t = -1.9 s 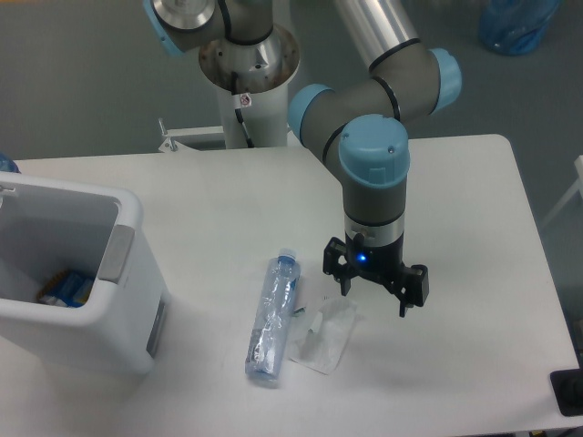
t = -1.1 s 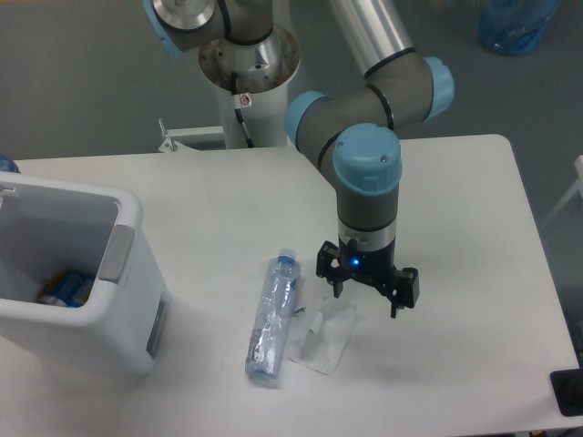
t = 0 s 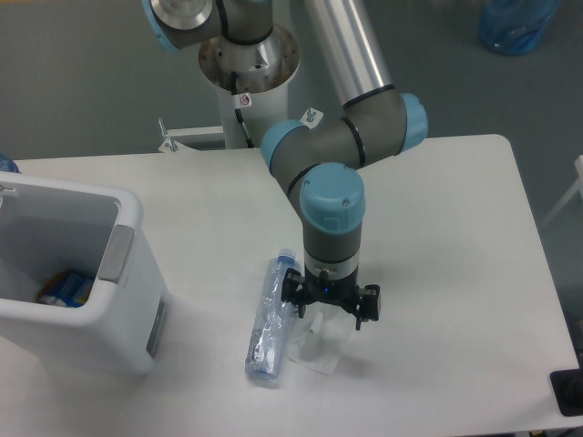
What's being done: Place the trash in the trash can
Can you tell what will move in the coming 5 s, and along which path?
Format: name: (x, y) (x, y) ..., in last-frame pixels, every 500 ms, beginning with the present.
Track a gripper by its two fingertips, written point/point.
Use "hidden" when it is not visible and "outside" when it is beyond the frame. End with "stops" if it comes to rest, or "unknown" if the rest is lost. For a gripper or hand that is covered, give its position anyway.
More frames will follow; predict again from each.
clear plastic bag: (323, 335) (323, 335) (327, 334) (322, 345) (277, 349) (198, 326) (100, 291) (66, 276) (72, 275) stops
gripper: (357, 325)/(305, 314) (336, 329)/(286, 317) (319, 333)/(309, 330) (309, 341)/(309, 341) (282, 353)/(282, 353) (213, 323)/(213, 323) (74, 246)/(74, 246) (45, 247)/outside (54, 246)/outside (164, 282)/(96, 254) (240, 341)/(176, 324)

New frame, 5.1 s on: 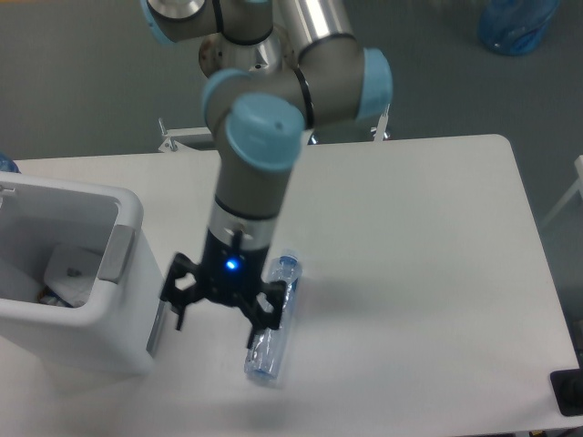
clear plastic bottle: (273, 319) (273, 319) (273, 319) (273, 319) (274, 319) (274, 319) (273, 321) (261, 331) (232, 322) (179, 292) (88, 276)
gripper: (245, 344)/(182, 328) (282, 358)/(226, 344) (307, 360)/(253, 351) (306, 371)/(254, 362) (292, 373)/(243, 362) (285, 376)/(248, 368) (278, 376)/(253, 371) (264, 393)/(238, 388) (236, 398)/(203, 390) (173, 350)/(134, 330) (52, 333)/(13, 308)

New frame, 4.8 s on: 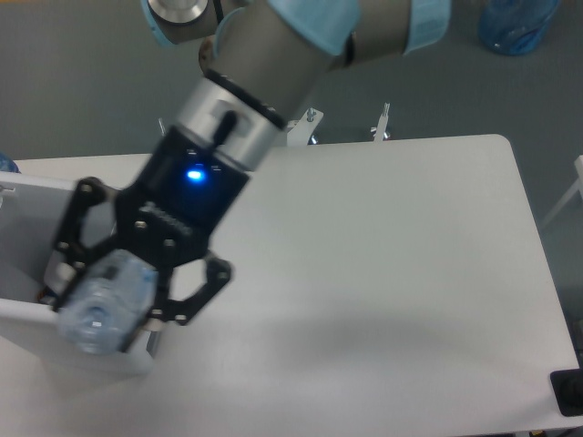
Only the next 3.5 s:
clear plastic bottle: (132, 271) (34, 282) (29, 267) (32, 262) (34, 258) stops
gripper: (117, 334)/(77, 311) outside outside outside outside (126, 313)/(54, 268) (275, 320)/(204, 296) (338, 289)/(280, 261)

